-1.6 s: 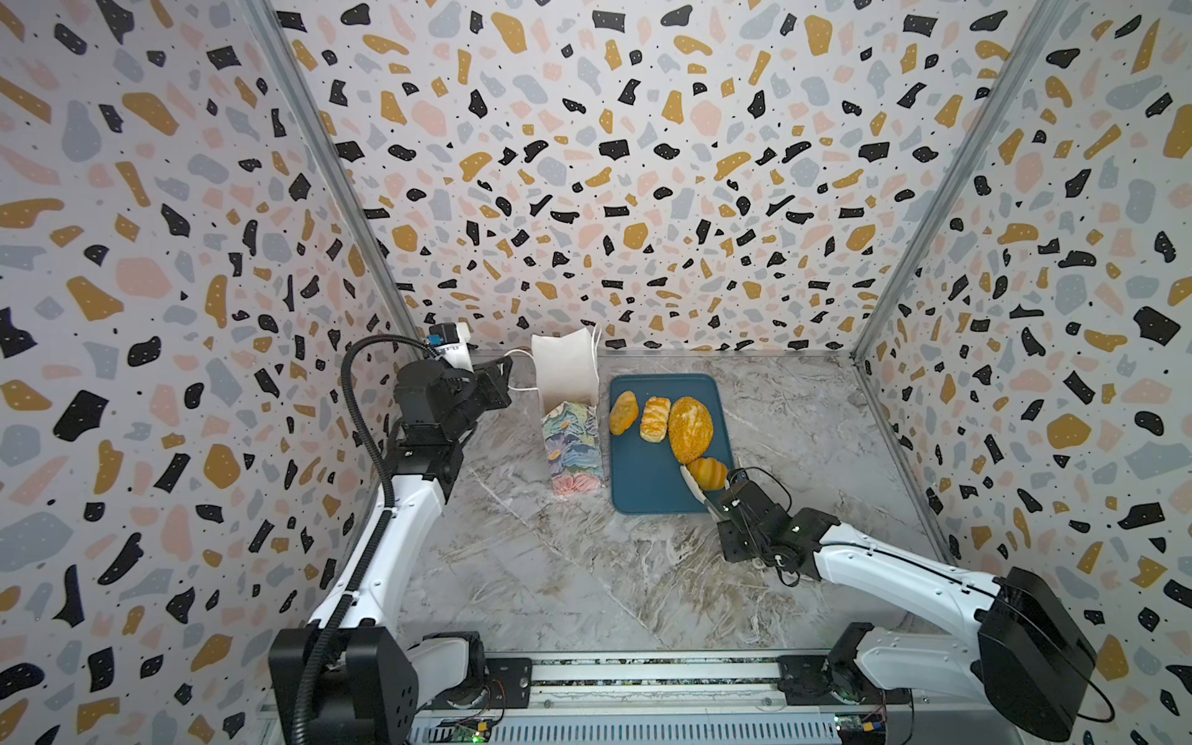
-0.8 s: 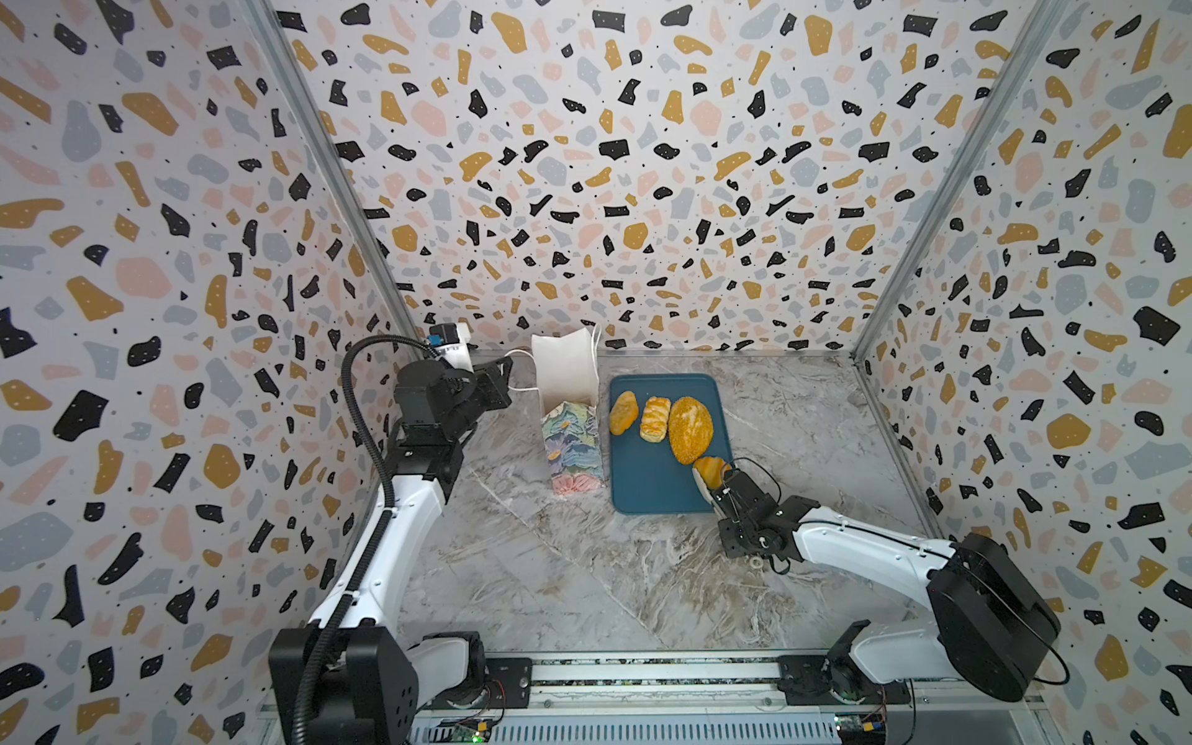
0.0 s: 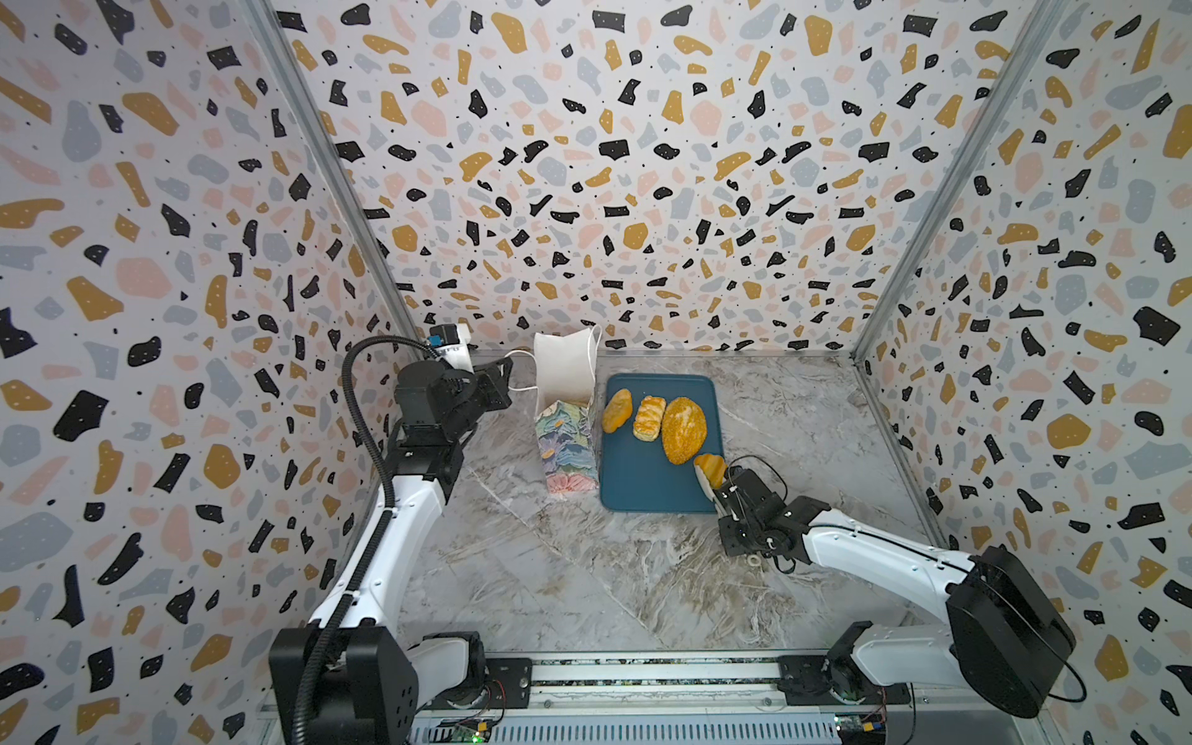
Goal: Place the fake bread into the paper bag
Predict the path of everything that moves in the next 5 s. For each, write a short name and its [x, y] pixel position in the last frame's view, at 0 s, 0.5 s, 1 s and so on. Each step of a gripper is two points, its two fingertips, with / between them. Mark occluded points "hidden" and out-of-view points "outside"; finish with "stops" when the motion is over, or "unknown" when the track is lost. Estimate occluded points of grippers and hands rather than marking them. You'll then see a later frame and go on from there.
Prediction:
small round bread roll: [712, 471] [712, 473] [712, 474] [711, 475] [710, 475] [710, 472] [709, 465] [706, 459] [707, 446] [706, 422] [690, 399]
white-tipped tongs: [723, 503] [723, 504] [723, 506] [722, 506] [720, 504] [719, 500] [719, 492] [717, 487] [720, 474] [721, 453] [706, 435]
robot's right gripper: [725, 535]/[740, 532] [727, 533]/[742, 531] [734, 537]/[748, 535] [731, 535]/[754, 529] [731, 531]/[751, 525] [728, 529]/[743, 525] [724, 522]/[738, 519] [718, 519]/[731, 517] [717, 509]/[730, 507] [716, 491]/[729, 490] [699, 469]/[711, 468]

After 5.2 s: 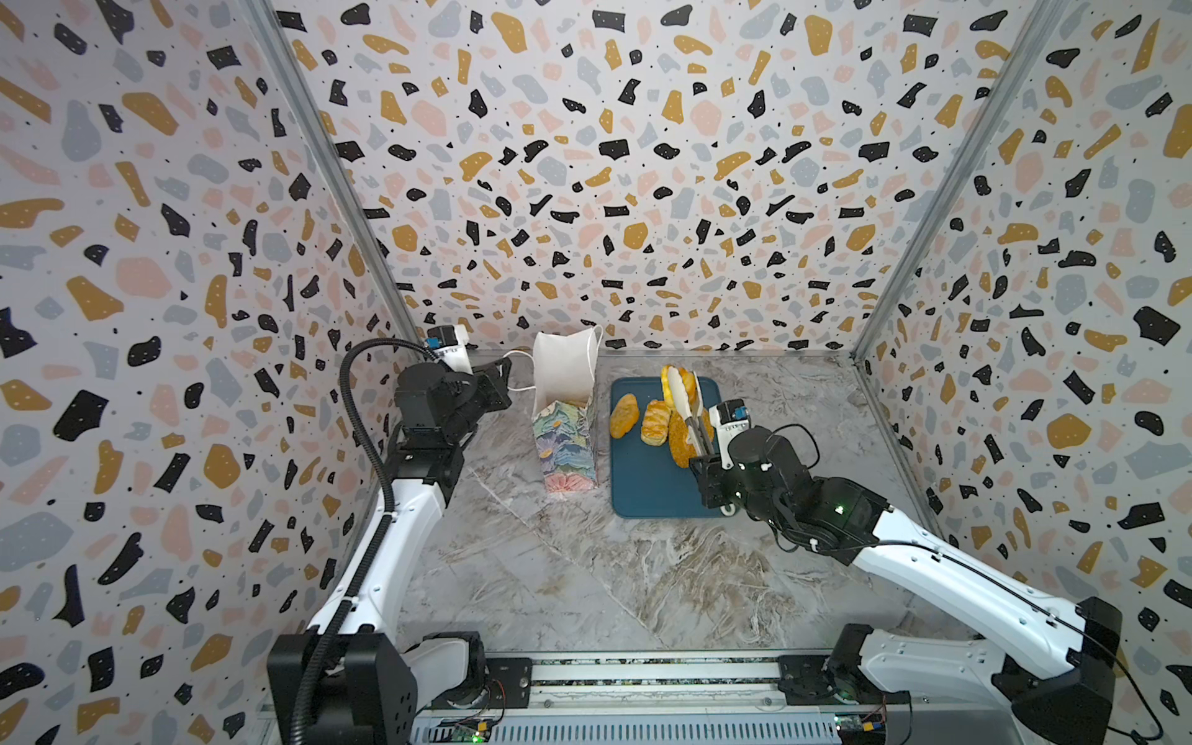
small round bread roll: [680, 389] [643, 376] [602, 352] [569, 350] [538, 351] [546, 387] [555, 410] [562, 418] stops
white-tipped tongs: [697, 428] [663, 417] [626, 397] [594, 393] [564, 391] [565, 402] [582, 403] [616, 395] [660, 400] [677, 426] [669, 450]
robot's right gripper: [690, 462]/[702, 460] [655, 454]/[669, 451] [621, 437]/[635, 433] [599, 434]/[613, 428] [570, 425]/[583, 418] [576, 438]/[600, 425] [588, 431]/[614, 417] [617, 425]/[644, 413] [660, 437]/[688, 429] [678, 472]/[704, 466] [669, 488]/[691, 486]

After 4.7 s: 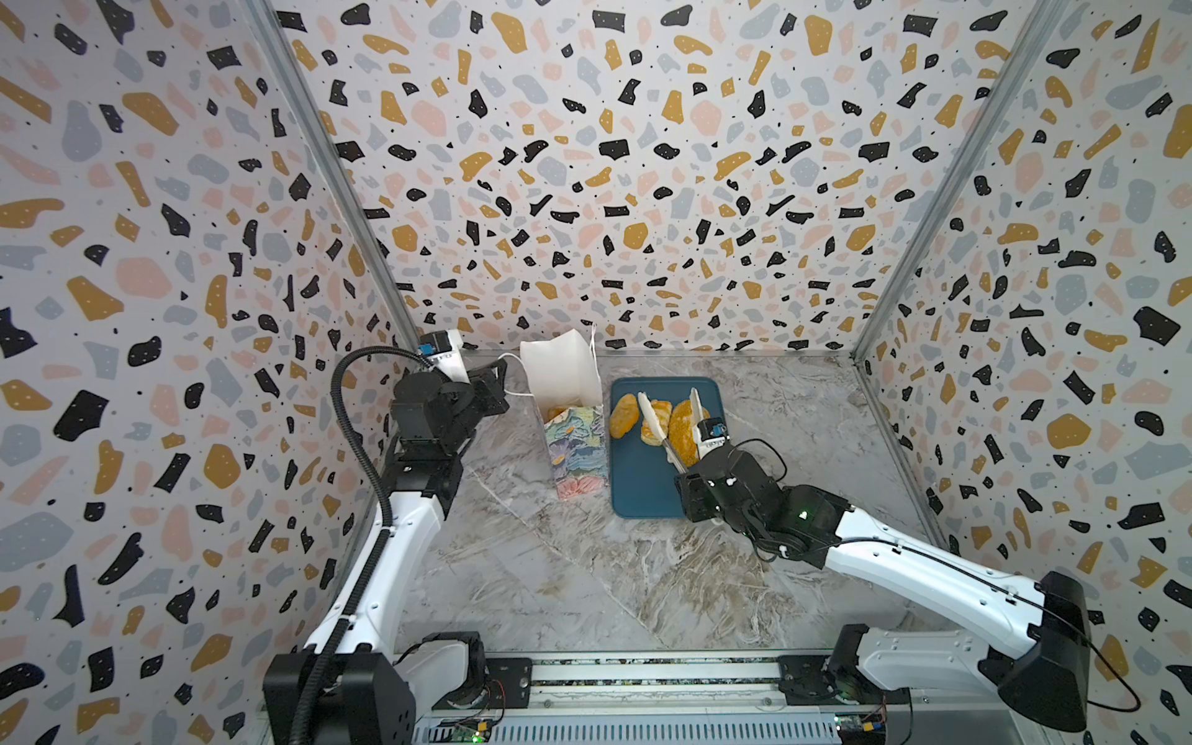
white-tipped tongs: [678, 438] [665, 456] [653, 475] [643, 478] [635, 477] [633, 477] [632, 477] [633, 469] stops
robot's right gripper: [676, 480]/[700, 475] [662, 490]/[684, 488] [649, 512]/[669, 512] [627, 514]/[645, 515] [624, 509]/[637, 512] [633, 520]/[644, 524] [623, 506]/[635, 512] [621, 491]/[632, 498] [617, 476]/[626, 483] [617, 474]/[625, 480] [627, 479]/[633, 484]

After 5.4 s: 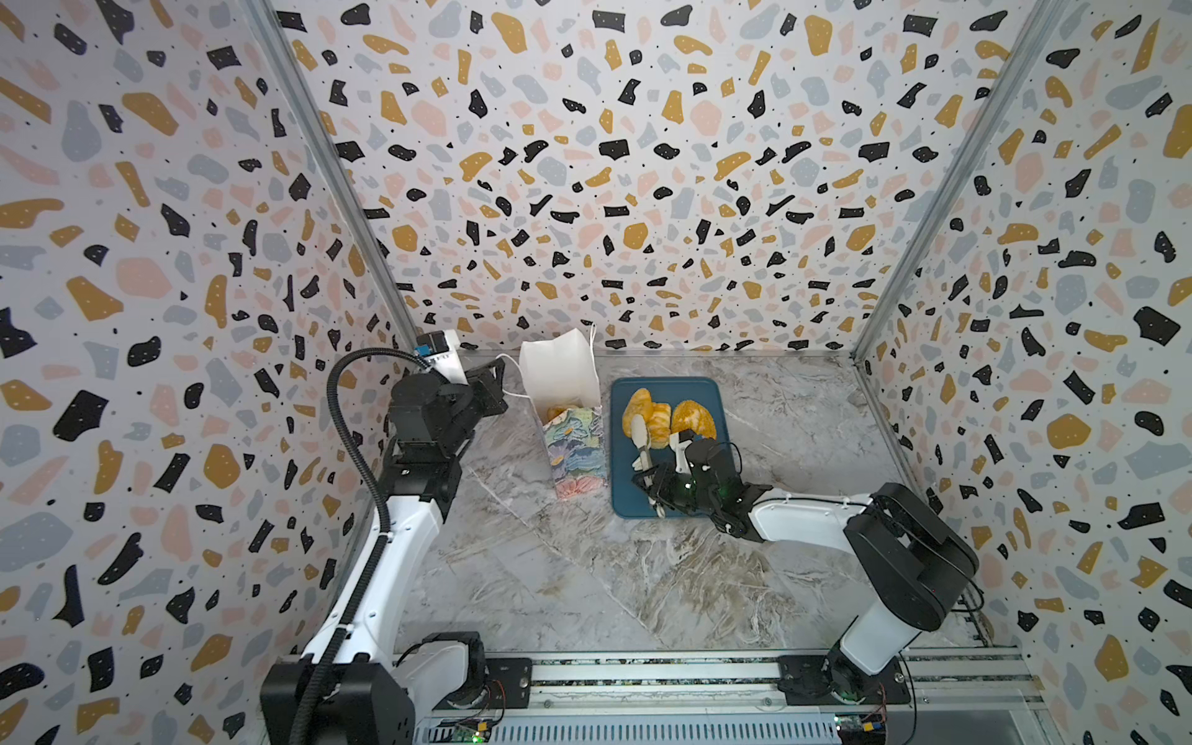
slender golden bread roll: [637, 412] [649, 407] [662, 402] [670, 396] [670, 385] [662, 366] [650, 349] [610, 330] [567, 337] [555, 357] [547, 390]
white-tipped tongs: [648, 464] [660, 464] [671, 464] [680, 462] [682, 455] [678, 443] [670, 430] [636, 418] [598, 413] [583, 420] [581, 419]
robot's right gripper: [635, 478]/[641, 483] [644, 480]/[650, 484] [657, 484]/[664, 487] [668, 482]/[675, 485] [670, 479]/[678, 481] [666, 466]/[675, 467] [658, 453]/[668, 453] [631, 440]/[642, 438] [596, 446]/[607, 442] [591, 458]/[603, 453] [591, 461]/[612, 451]

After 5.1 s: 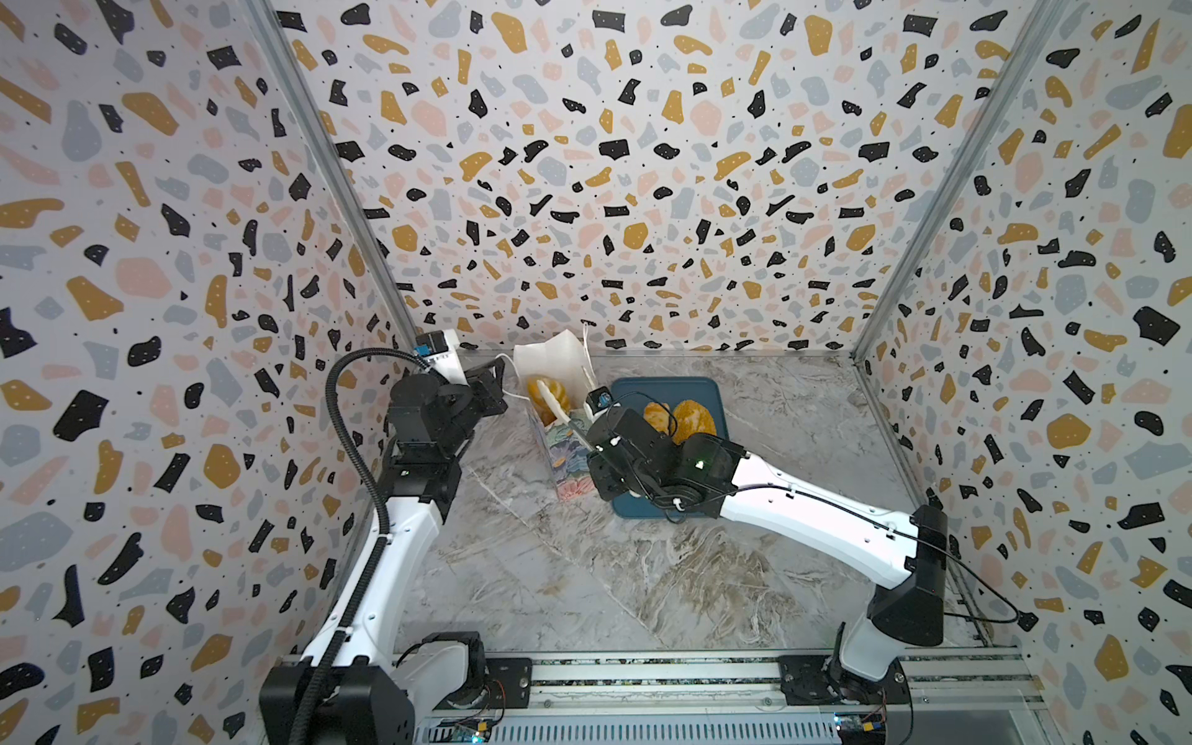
white-tipped tongs: [581, 419] [618, 413] [650, 421] [685, 429] [721, 436] [718, 450] [715, 464] [706, 492] [697, 520] stops
robot's right gripper: [591, 461]/[613, 451] [619, 460]/[642, 451] [646, 470]/[669, 462] [678, 472]/[703, 467] [707, 476]/[734, 474] [712, 487]/[741, 486] [713, 495]/[743, 494] [711, 497]/[741, 497] [708, 511]/[740, 510] [695, 537]/[734, 524] [685, 545]/[726, 526]

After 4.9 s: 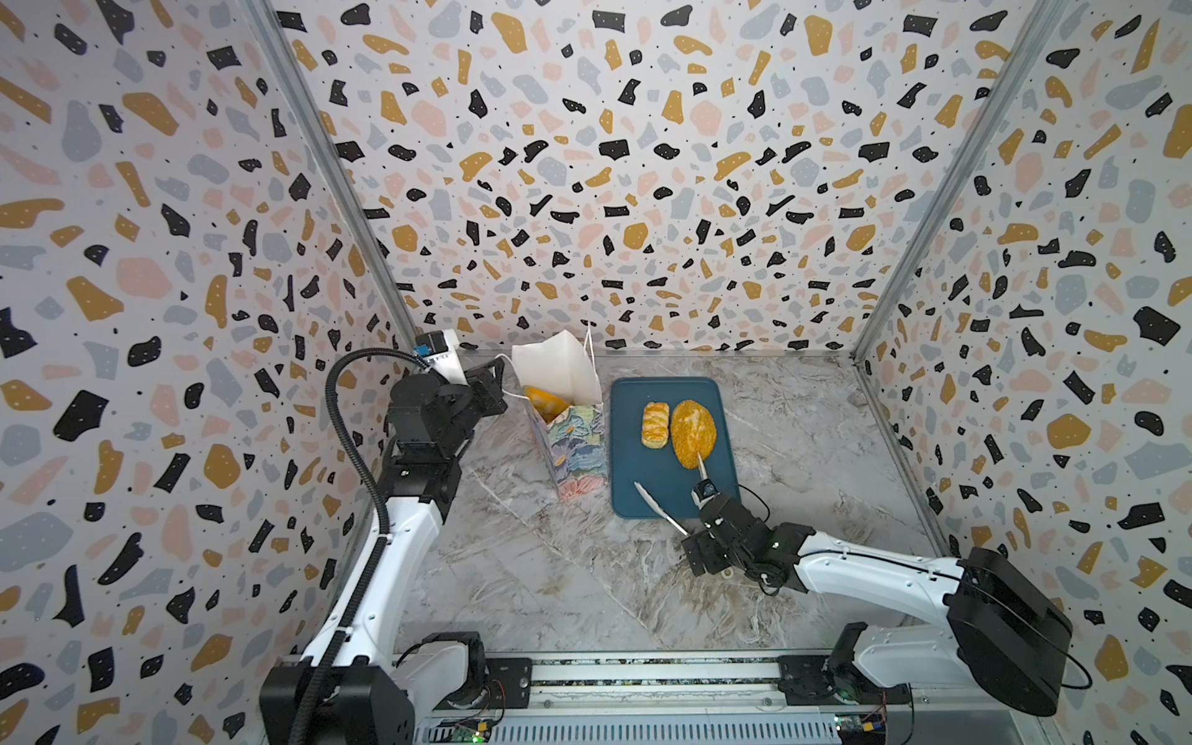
white-tipped tongs: [697, 520] [697, 520] [700, 504] [703, 489] [714, 476] [711, 465] [705, 457] [705, 455] stops
robot's right gripper: [687, 546]/[728, 527] [686, 548]/[724, 530] [687, 539]/[718, 526] [696, 514]/[723, 506] [714, 493]/[742, 489] [709, 480]/[737, 476] [707, 473]/[735, 470] [701, 469]/[727, 467] [707, 468]/[726, 467] stops

